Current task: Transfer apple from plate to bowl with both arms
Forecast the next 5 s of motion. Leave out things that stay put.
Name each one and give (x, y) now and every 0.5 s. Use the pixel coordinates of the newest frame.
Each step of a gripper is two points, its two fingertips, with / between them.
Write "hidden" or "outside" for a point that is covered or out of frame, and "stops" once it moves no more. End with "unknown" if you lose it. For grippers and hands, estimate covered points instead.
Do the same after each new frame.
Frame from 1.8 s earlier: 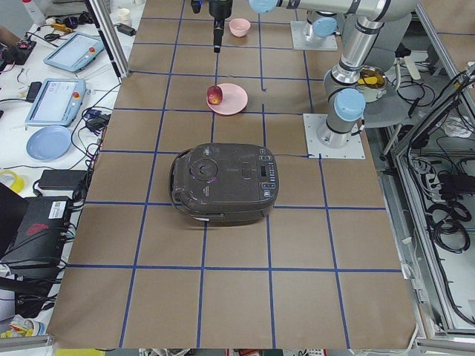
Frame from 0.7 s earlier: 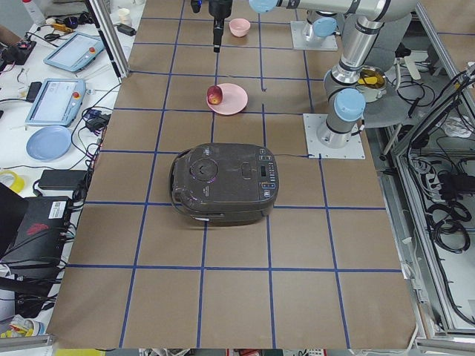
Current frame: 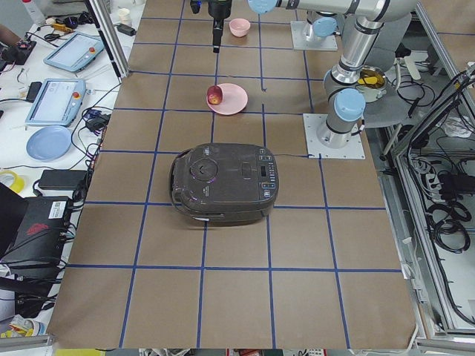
robot's right gripper: outside outside outside outside outside outside (233, 14)/(231, 7) (239, 24)/(237, 18) (241, 27)/(240, 22) (240, 26)/(240, 25) (235, 25)/(235, 25)

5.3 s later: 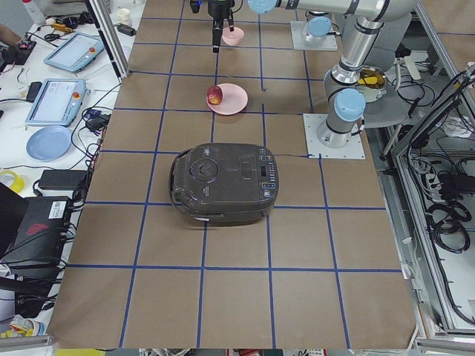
red apple: (215, 95) (215, 95) (215, 95) (215, 95) (215, 95) (215, 95) (215, 95) (214, 94) (213, 93) (211, 91) (212, 75)
small pink bowl: (232, 36) (233, 45) (235, 53) (235, 53) (235, 53) (235, 53) hidden hidden hidden hidden hidden
robot's left gripper: (216, 54)/(217, 39) (216, 54)/(217, 39) (216, 54)/(217, 39) (214, 54)/(215, 39) (214, 67)/(215, 52) (216, 91)/(217, 76) (215, 96)/(218, 83) (213, 99)/(216, 86) (211, 100)/(214, 88) (208, 98)/(211, 88) (207, 82)/(210, 72)
robot's right gripper: (233, 34)/(233, 33) (235, 46)/(235, 46) (236, 49)/(235, 48) (229, 39)/(228, 31) (220, 9)/(220, 0) outside outside stops

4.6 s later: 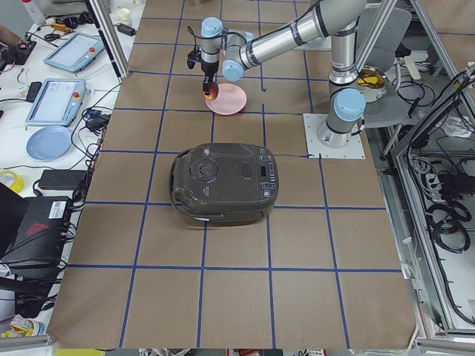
red apple: (211, 90) (213, 70) (218, 57) (226, 51) (232, 45) (232, 48) (232, 49) (232, 50) (234, 51) stops
robot's left gripper: (207, 96)/(210, 86) (208, 76)/(210, 65) (220, 56)/(221, 46) (228, 48)/(228, 37) (231, 50)/(230, 39) (230, 52)/(230, 41) (230, 53)/(230, 43) (230, 53)/(230, 43) (230, 53)/(230, 39) (225, 48)/(225, 34) (215, 53)/(216, 38)

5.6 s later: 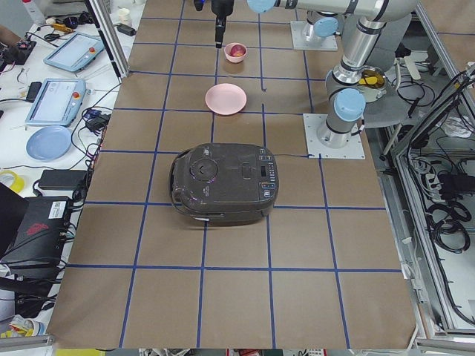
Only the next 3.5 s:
robot's left gripper: (219, 50)/(220, 34) (221, 54)/(223, 41) stops

